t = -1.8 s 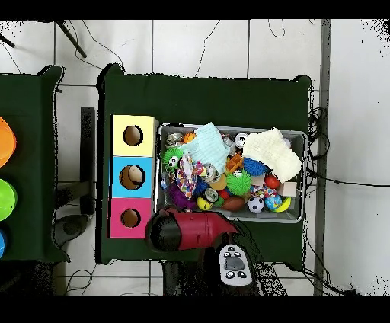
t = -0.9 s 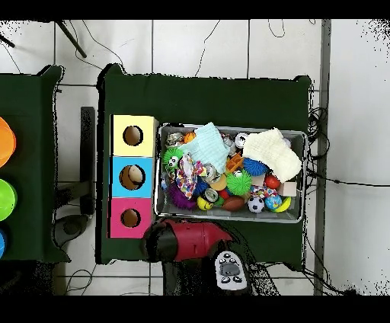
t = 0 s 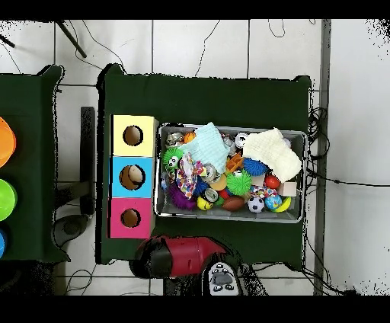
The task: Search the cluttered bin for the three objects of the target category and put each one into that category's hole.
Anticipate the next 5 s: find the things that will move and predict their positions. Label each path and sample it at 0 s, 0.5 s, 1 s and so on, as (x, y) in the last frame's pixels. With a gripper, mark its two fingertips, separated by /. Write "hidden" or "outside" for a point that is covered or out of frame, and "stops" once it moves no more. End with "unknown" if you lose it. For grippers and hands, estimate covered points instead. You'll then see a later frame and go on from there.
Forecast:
gripper: (166, 241)/(178, 239) (166, 241)/(178, 239) (167, 231)/(179, 229) (168, 222)/(180, 220) (172, 215)/(184, 214) (173, 212)/(185, 211) (174, 202)/(186, 201) (175, 193)/(187, 191) (173, 184)/(185, 182) (171, 174)/(183, 173) (171, 168)/(183, 166)

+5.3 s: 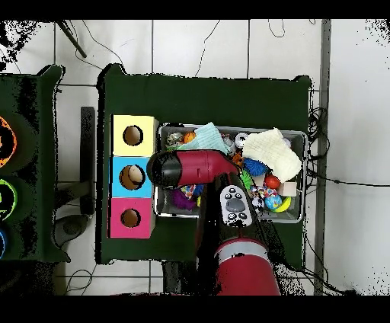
gripper: (172, 165)/(184, 164) (170, 170)/(182, 168) (168, 172)/(179, 171) (168, 167)/(180, 165) (168, 167)/(180, 165) (168, 171)/(180, 169) (171, 177)/(182, 174) (173, 184)/(185, 182) (172, 186)/(184, 184) (173, 186)/(185, 184) (175, 188)/(187, 186)

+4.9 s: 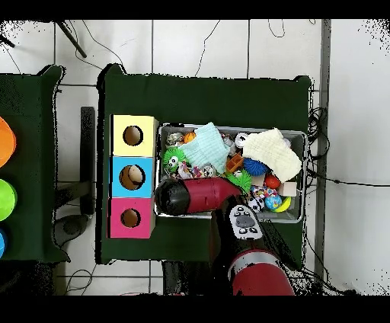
gripper: (175, 188)/(187, 186) (174, 187)/(186, 185) (174, 186)/(185, 184) (174, 186)/(186, 184) (175, 187)/(187, 185) (176, 188)/(187, 186) (174, 189)/(186, 187) (172, 189)/(183, 187) (170, 195)/(181, 192) (166, 201)/(178, 198) (165, 201)/(177, 198)

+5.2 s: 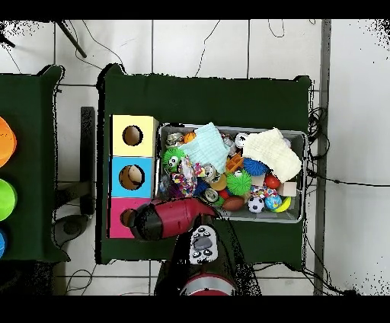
gripper: (165, 203)/(176, 199) (166, 203)/(177, 200) (168, 208)/(179, 205) (172, 207)/(183, 204) (172, 206)/(183, 203) (171, 205)/(182, 202) (171, 205)/(182, 202) (170, 205)/(181, 202) (170, 205)/(181, 202) (172, 205)/(180, 204) (176, 206)/(176, 206)

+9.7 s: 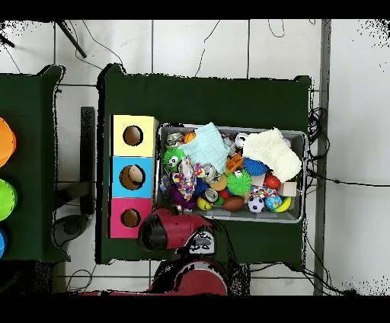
gripper: (174, 203)/(174, 203) (174, 205)/(174, 205) (173, 208)/(173, 208) (175, 210)/(175, 210) (180, 211)/(180, 211) (189, 211)/(189, 211) (189, 212)/(189, 212) (189, 212)/(189, 212) (187, 212)/(187, 212) (179, 220)/(179, 220) (165, 244)/(165, 244)

